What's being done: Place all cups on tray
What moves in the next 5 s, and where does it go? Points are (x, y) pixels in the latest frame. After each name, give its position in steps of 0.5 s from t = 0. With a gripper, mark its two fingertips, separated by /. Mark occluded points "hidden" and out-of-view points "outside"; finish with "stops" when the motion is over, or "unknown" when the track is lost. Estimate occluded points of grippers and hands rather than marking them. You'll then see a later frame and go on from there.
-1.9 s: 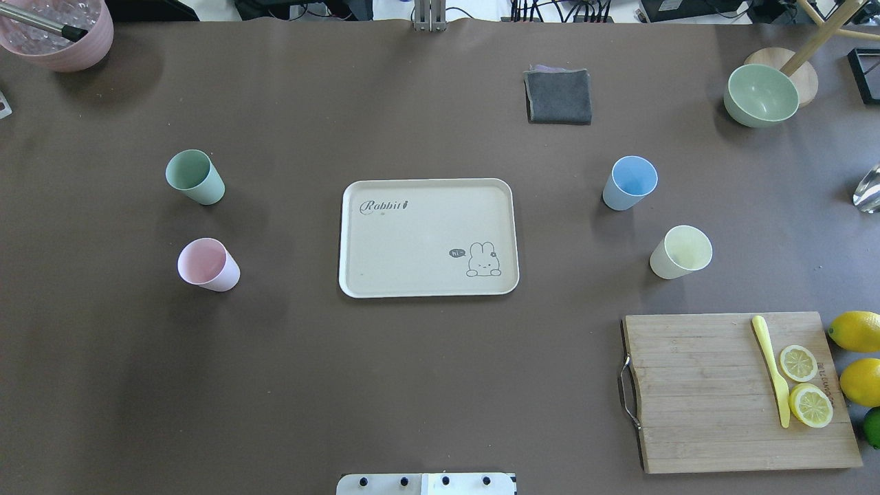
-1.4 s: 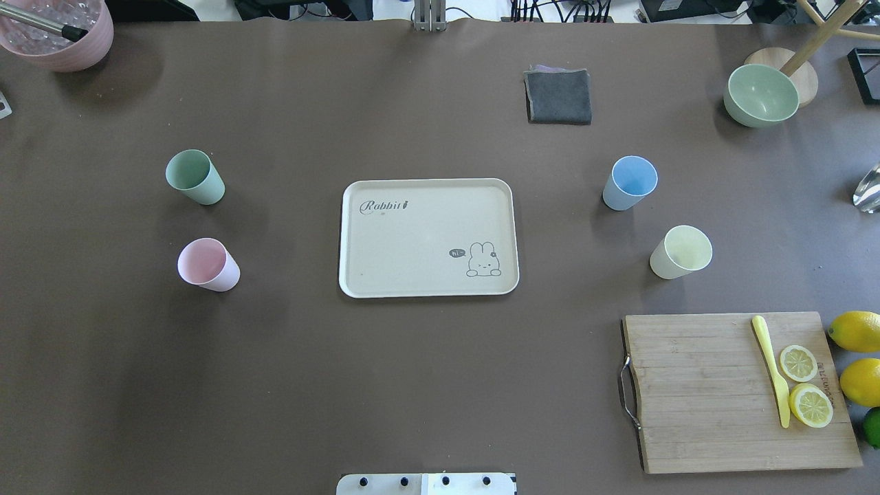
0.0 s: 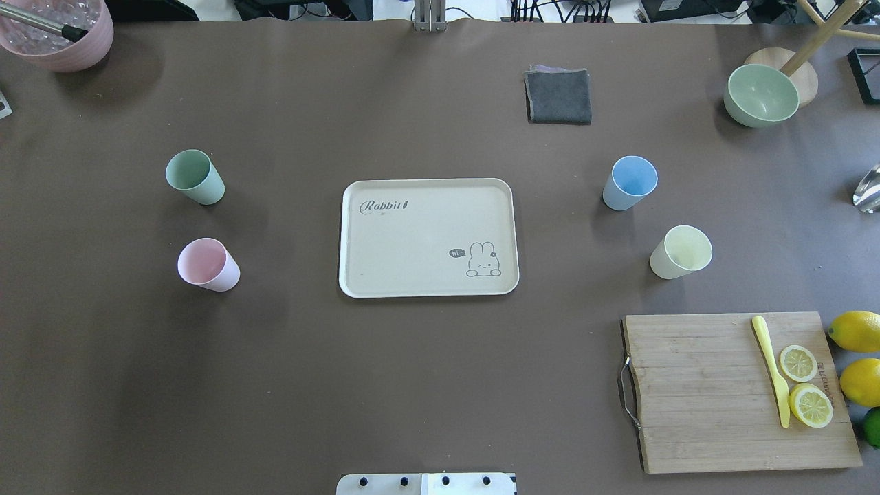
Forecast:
robot's left gripper: outside outside outside outside (22, 152)/(72, 152) (64, 165)/(120, 163) (130, 225)/(185, 221) (142, 249)/(196, 247) (155, 267)/(205, 266) (179, 270)/(195, 270) (198, 271)/(199, 271)
robot's right gripper: outside outside outside outside outside outside (876, 164)/outside (866, 166)/outside stops

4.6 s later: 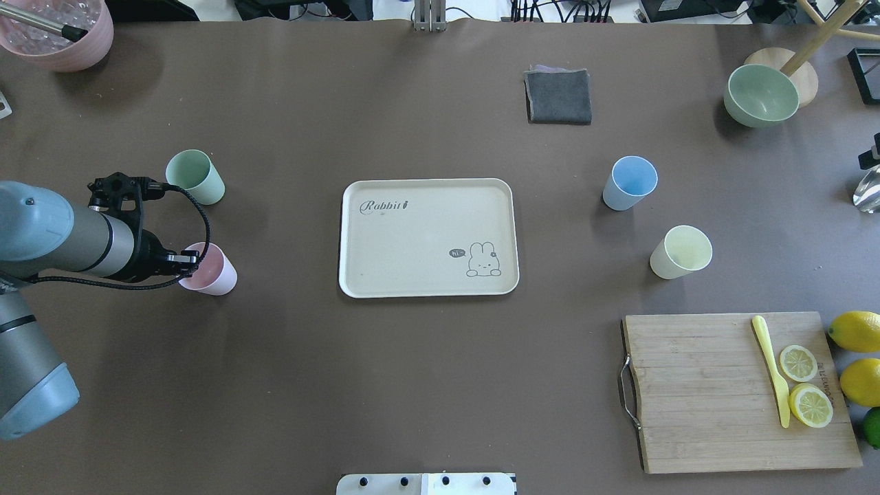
pink cup: (206, 269) (228, 261) (311, 240) (359, 241) (367, 243) (377, 256) stops
robot's left gripper: (184, 270)/(193, 270) (205, 267)/(206, 267) (289, 238)/(290, 237) (337, 244)/(339, 243) (349, 251)/(350, 250) (356, 260)/(357, 260) (357, 262)/(358, 261) (357, 262)/(359, 261) (347, 262)/(375, 254) (336, 263)/(387, 249) (336, 262)/(388, 247)
robot's right gripper: (865, 163)/outside (864, 163)/outside (833, 154)/outside (773, 159)/(829, 165) (743, 171)/(798, 175) (734, 178)/(789, 181) (723, 186)/(777, 188) (708, 205)/(762, 203) (701, 221)/(754, 219) (690, 236)/(743, 234) (685, 244)/(733, 242)

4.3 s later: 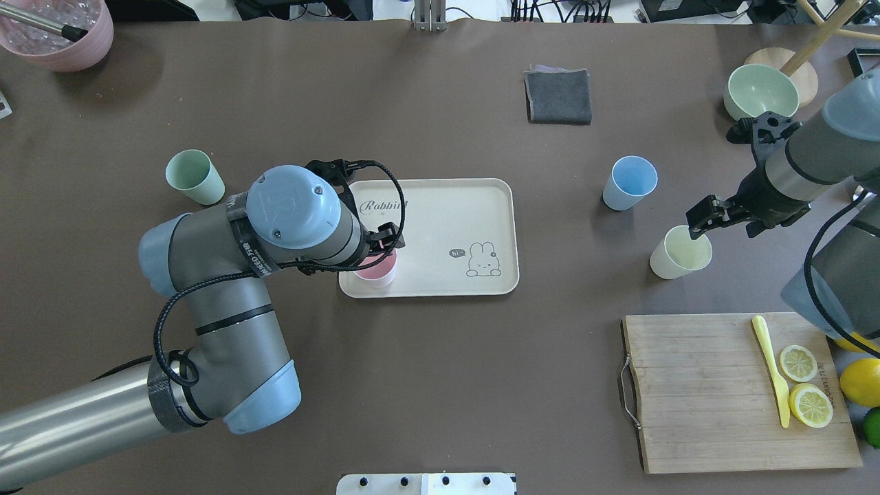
pale yellow cup: (681, 252) (678, 248) (676, 244) (650, 236) (604, 225) (559, 215) (528, 224) (500, 238) (487, 250) stops
robot's left gripper: (337, 264)/(386, 250) (336, 263)/(388, 248) (332, 251)/(385, 238) (307, 219)/(364, 208) (231, 160)/(291, 157) (157, 130)/(217, 136) (137, 120)/(197, 126) (132, 114)/(191, 121) (132, 115)/(190, 121) (132, 124)/(186, 130) (128, 144)/(179, 151)
robot's right gripper: (695, 232)/(748, 230) (685, 242)/(736, 240) (689, 243)/(709, 243) (688, 236)/(690, 236) (683, 209)/(684, 209) (595, 208)/(596, 208) (527, 224)/(529, 225) (512, 237)/(514, 237) (507, 247)/(509, 247) (492, 245)/(514, 247) (474, 234)/(528, 239)

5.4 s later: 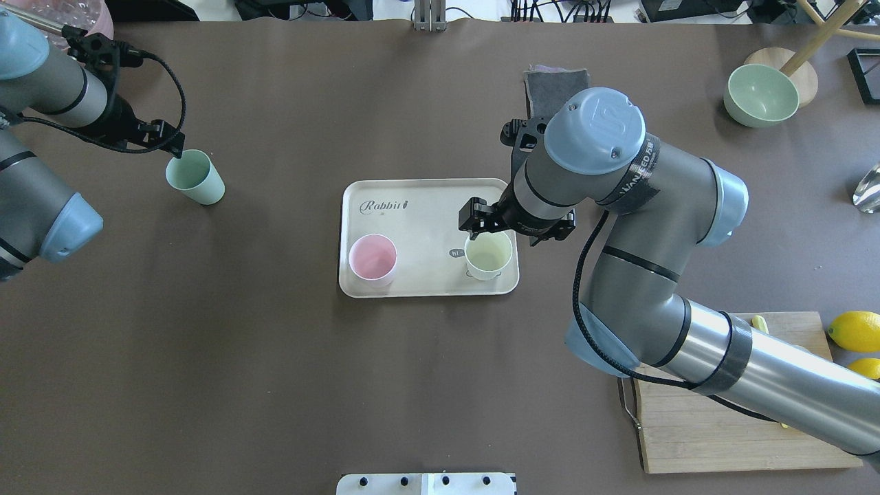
green cup: (195, 177) (215, 163) (234, 148) (254, 134) (317, 159) (345, 178) (367, 192) (377, 196) stops
robot's left gripper: (148, 172)/(196, 177) (168, 184)/(199, 188) (197, 167)/(199, 167) (237, 140)/(238, 140) (299, 163)/(300, 163) (331, 189)/(332, 189) (349, 197)/(351, 197) (358, 198)/(360, 198) (348, 196)/(376, 193) (333, 185)/(385, 179) (332, 179)/(384, 173)
robot's right gripper: (486, 219)/(542, 226) (514, 181)/(571, 193) (576, 143)/(634, 154) (626, 135)/(685, 140) (641, 138)/(697, 140) (657, 133)/(713, 135) (665, 134)/(720, 136) (664, 135)/(718, 136) (655, 152)/(708, 153) (639, 177)/(689, 177) (638, 185)/(674, 185)

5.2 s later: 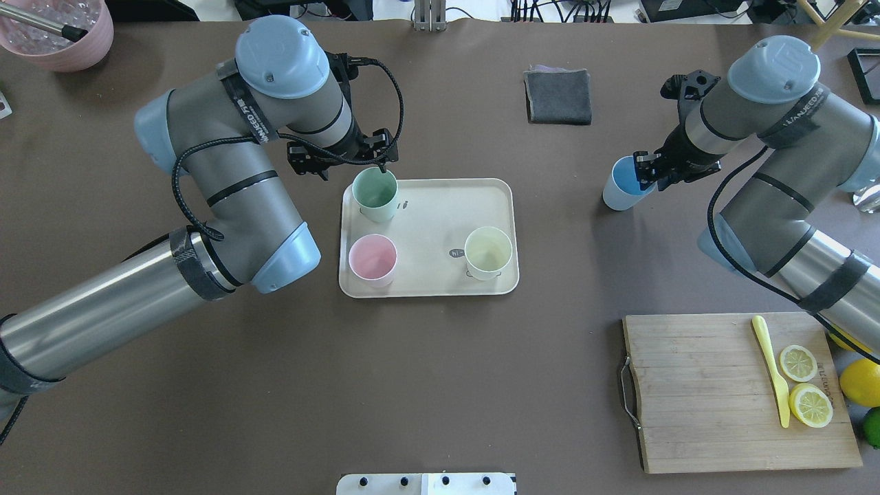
blue cup: (630, 183) (616, 179) (574, 176) (528, 166) (493, 177) (478, 188) stops
robot's left gripper: (328, 174)/(381, 167) (302, 149)/(357, 143) (208, 123)/(264, 125) (127, 108)/(183, 116) (75, 99)/(132, 109) (52, 99)/(109, 110) (43, 99)/(100, 109) outside/(53, 109) outside outside outside
robot's right gripper: (641, 184)/(663, 185) (638, 177)/(639, 178) (591, 175)/(593, 175) (548, 161)/(549, 162) (515, 176)/(516, 176) (497, 182)/(499, 183) (480, 153)/(519, 161) (615, 120)/(673, 129) (829, 150)/outside outside outside

